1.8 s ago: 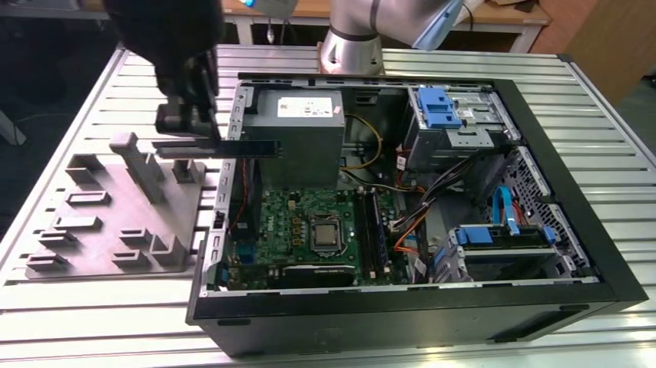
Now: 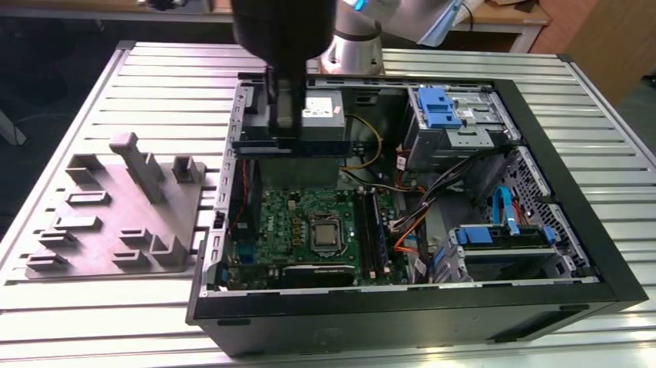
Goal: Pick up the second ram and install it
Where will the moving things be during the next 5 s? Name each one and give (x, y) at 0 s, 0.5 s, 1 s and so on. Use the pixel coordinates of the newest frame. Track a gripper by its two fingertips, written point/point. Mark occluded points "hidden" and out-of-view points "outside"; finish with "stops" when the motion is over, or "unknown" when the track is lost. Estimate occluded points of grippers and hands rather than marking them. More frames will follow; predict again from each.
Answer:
blue RAM stick: (293, 148) (305, 150) (317, 152) (329, 154) (341, 156) (341, 161) (340, 165) (339, 170) (338, 175) (338, 178) (338, 181)
gripper: (288, 145)/(288, 145) (309, 145)/(309, 145) (327, 146)/(327, 146) (336, 152)/(336, 152) (337, 152)/(337, 152) (337, 156)/(337, 156) (336, 162)/(336, 162) (336, 167)/(336, 167) (335, 171)/(335, 171) (335, 175)/(335, 175) (334, 178)/(334, 178)

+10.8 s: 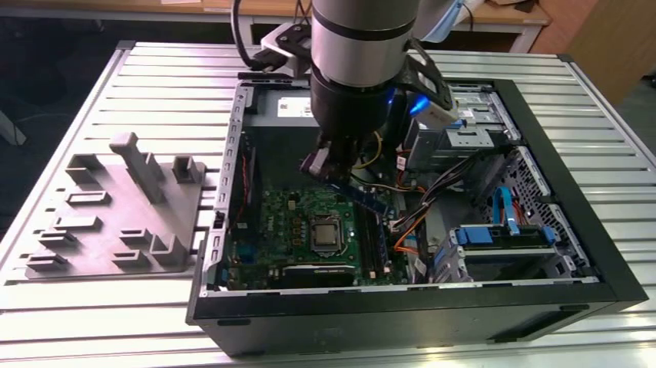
gripper: (339, 182)/(339, 182) (340, 182)/(340, 182) (341, 183)/(341, 183) (342, 183)/(342, 183) (343, 184)/(343, 184) (343, 185)/(343, 185) (344, 187)/(344, 187) (344, 189)/(344, 189) (344, 191)/(344, 191) stops

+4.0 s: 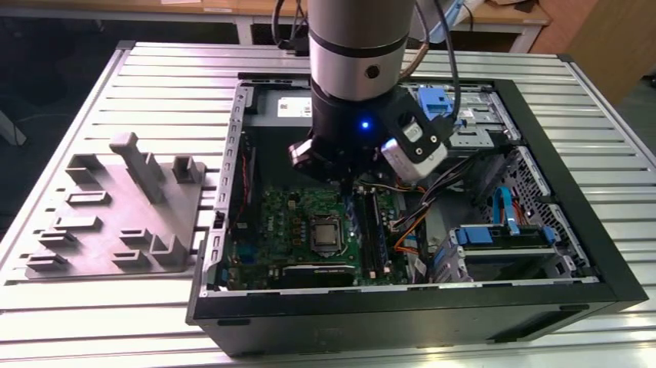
blue RAM stick: (345, 193) (345, 194) (345, 195) (348, 195) (352, 196) (355, 197) (357, 199) (359, 200) (361, 201) (364, 202) (368, 205)
gripper: (344, 191)/(344, 191) (345, 193)/(345, 193) (345, 195)/(345, 195) (349, 196)/(349, 196) (352, 196)/(352, 196) (353, 197)/(353, 197) (355, 197)/(355, 197) (355, 197)/(355, 197) (356, 199)/(356, 199) (361, 200)/(361, 200) (368, 201)/(368, 201)

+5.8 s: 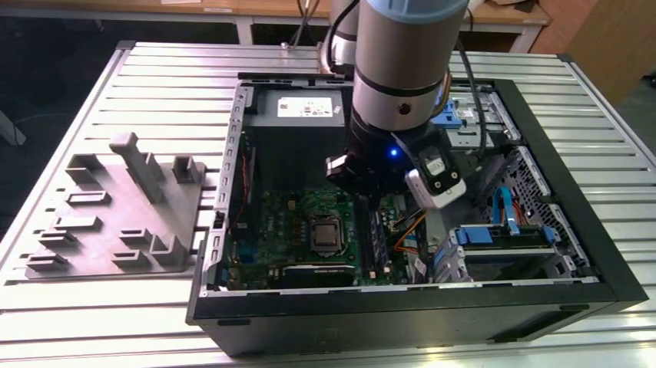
blue RAM stick: (375, 210) (374, 212) (374, 215) (373, 217) (372, 220) (372, 221) stops

